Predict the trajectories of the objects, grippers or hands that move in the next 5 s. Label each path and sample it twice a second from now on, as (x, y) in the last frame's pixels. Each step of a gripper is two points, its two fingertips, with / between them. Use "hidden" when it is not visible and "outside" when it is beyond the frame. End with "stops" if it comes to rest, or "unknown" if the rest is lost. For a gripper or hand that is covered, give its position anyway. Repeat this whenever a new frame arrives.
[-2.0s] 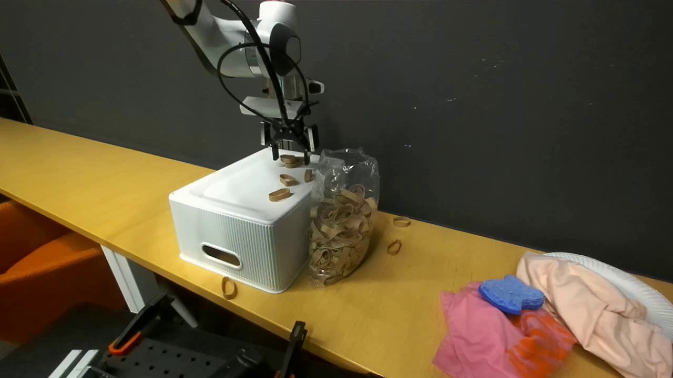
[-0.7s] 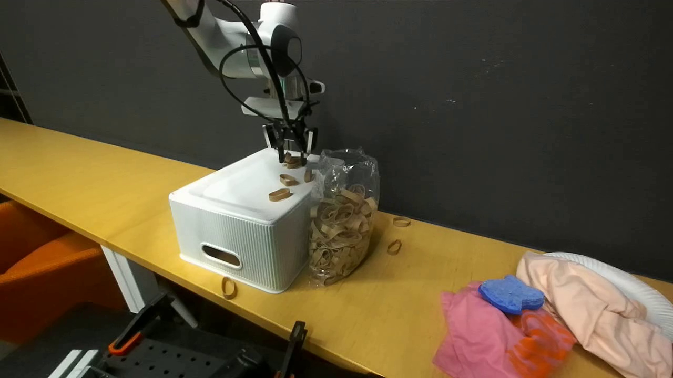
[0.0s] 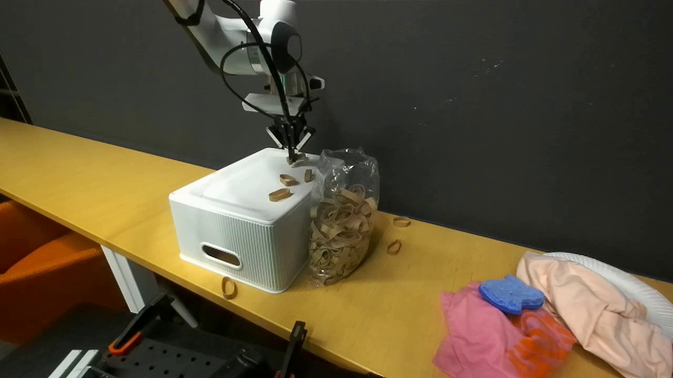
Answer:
tan rubber band: (299, 155) (297, 153) (298, 147) (305, 162) (303, 161) (301, 159) (302, 153) (303, 142) (316, 144) (326, 149) (333, 157)
tan rubber band: (296, 160) (296, 158) (296, 158) (298, 160) (298, 160) (299, 160) (300, 154) (301, 143) (313, 145) (323, 150) (330, 159)
gripper: (295, 161)/(294, 160) (297, 155)/(296, 155) (301, 148)/(299, 148) (308, 156)/(292, 154) (310, 161)/(290, 158) (302, 162)/(300, 161) (301, 152)/(300, 152) (302, 140)/(301, 139) (325, 132)/(324, 132) (327, 150)/(326, 150) (331, 163)/(330, 163)

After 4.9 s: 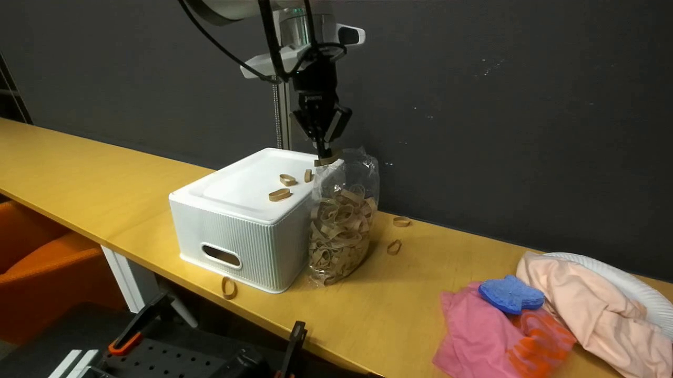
tan rubber band: (328, 159) (346, 152) (348, 158) (353, 170) (358, 183) (361, 190) stops
tan rubber band: (325, 161) (343, 154) (343, 156) (324, 168) (302, 182) (290, 189) stops
gripper: (328, 161)/(327, 160) (344, 154)/(343, 154) (351, 154)/(343, 153) (353, 159)/(325, 156) (353, 144)/(315, 142) (327, 142)/(292, 142) (303, 150)/(271, 147) (289, 163)/(263, 156) (296, 173)/(280, 164) (295, 182)/(287, 171) (291, 183)/(287, 171)

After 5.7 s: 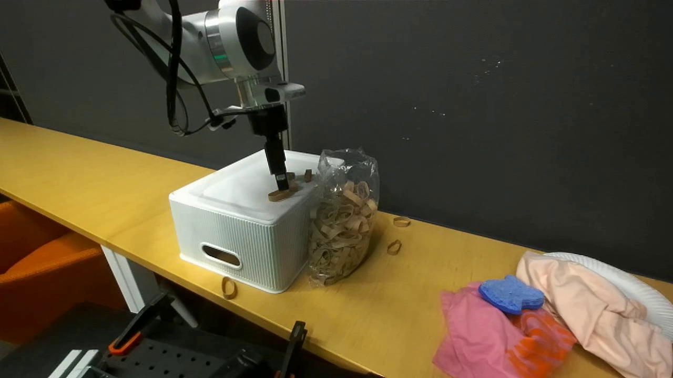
tan rubber band: (290, 189) (290, 189) (289, 188) (288, 187) (286, 180) (294, 170) (322, 162) (350, 154) (361, 159) (358, 177) (355, 194)
tan rubber band: (288, 178) (288, 179) (288, 180) (288, 179) (289, 174) (302, 166) (332, 156) (362, 146) (373, 152) (368, 173) (363, 193)
gripper: (286, 189)/(283, 177) (285, 192)/(283, 180) (285, 190)/(284, 181) (284, 186)/(284, 184) (285, 182)/(285, 182) (286, 166)/(286, 166) (314, 150)/(314, 150) (355, 146)/(355, 146) (369, 145)/(366, 142) (356, 139)/(348, 131) (327, 124)/(318, 116)

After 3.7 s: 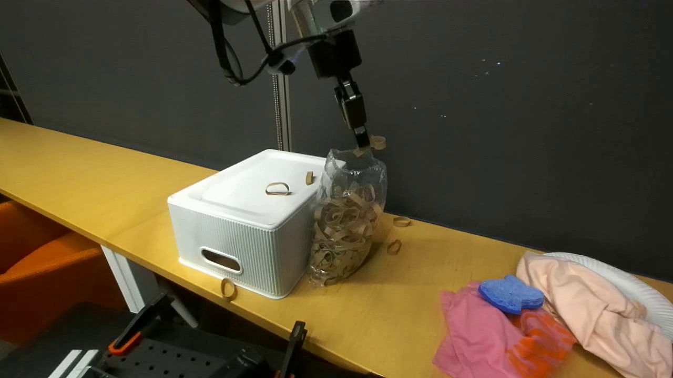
tan rubber band: (363, 150) (360, 167) (357, 185) (354, 196) stops
tan rubber band: (375, 142) (371, 162) (366, 182) (363, 195) stops
tan rubber band: (310, 177) (310, 177) (310, 177) (310, 177) (310, 177) (310, 177) (311, 177) (309, 176) (303, 173) (303, 161) (325, 154)
gripper: (366, 145)/(366, 144) (368, 147)/(362, 141) (338, 126)/(329, 118) (328, 136)/(318, 130) (322, 157)/(310, 151) (309, 173)/(298, 166) (315, 177)/(305, 170) (314, 180)/(310, 177) (306, 175)/(306, 175) (298, 158)/(298, 158) (325, 143)/(325, 143)

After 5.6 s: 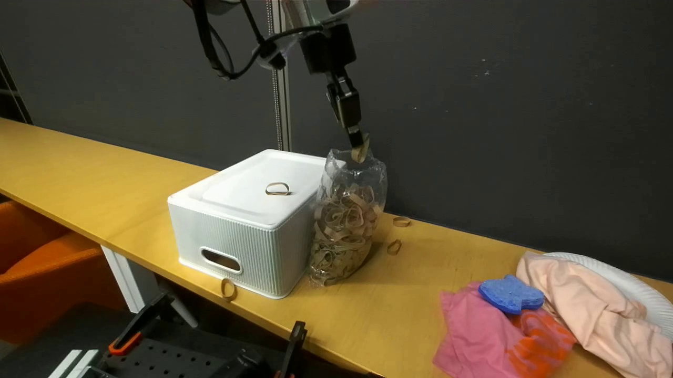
tan rubber band: (361, 150) (361, 161) (356, 200) stops
tan rubber band: (278, 189) (278, 189) (278, 189) (278, 189) (278, 189) (278, 189) (278, 188) (279, 187) (283, 180) (314, 161) (346, 148)
gripper: (359, 144)/(359, 144) (360, 148)/(357, 146) (341, 144)/(333, 137) (299, 145)/(291, 137) (294, 177)/(287, 166) (291, 185)/(284, 175) (280, 187)/(274, 176) (283, 189)/(281, 185) (285, 177)/(285, 176) (314, 157)/(314, 157) (352, 141)/(352, 141)

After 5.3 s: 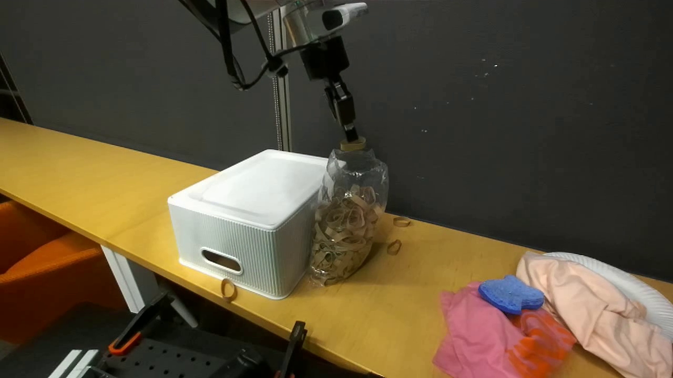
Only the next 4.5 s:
tan rubber band: (352, 144) (352, 180) (351, 197) stops
gripper: (354, 140)/(354, 139) (352, 158)/(350, 156) (360, 150)/(351, 143) (384, 114)/(354, 107) (390, 123)/(348, 110) (497, 146)/(426, 131) (490, 165)/(426, 158) (472, 197)/(418, 192) (442, 213)/(397, 205) (457, 236)/(412, 226)

